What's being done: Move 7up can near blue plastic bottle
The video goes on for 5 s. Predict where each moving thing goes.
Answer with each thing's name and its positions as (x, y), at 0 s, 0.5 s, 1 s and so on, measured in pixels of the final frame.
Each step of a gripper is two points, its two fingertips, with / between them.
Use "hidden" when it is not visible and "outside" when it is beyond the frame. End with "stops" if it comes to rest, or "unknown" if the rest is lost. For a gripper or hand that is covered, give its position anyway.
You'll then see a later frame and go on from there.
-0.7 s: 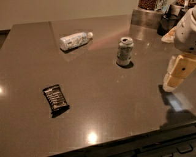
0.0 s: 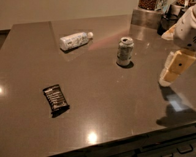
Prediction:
silver-green 7up can: (125, 52) (125, 52) (125, 52) (125, 52) (125, 52) (120, 46) (114, 39) (98, 38) (89, 39) (85, 40) (85, 41)
robot gripper: (164, 84)/(163, 36) (147, 72)/(155, 33) (131, 61)/(148, 30) (121, 56)/(136, 33) (116, 54)/(127, 38) (112, 47)/(121, 37) (106, 38)/(114, 31) (92, 38)/(99, 31) (83, 39)/(90, 32) (78, 40)/(86, 33) (79, 41)/(86, 33)

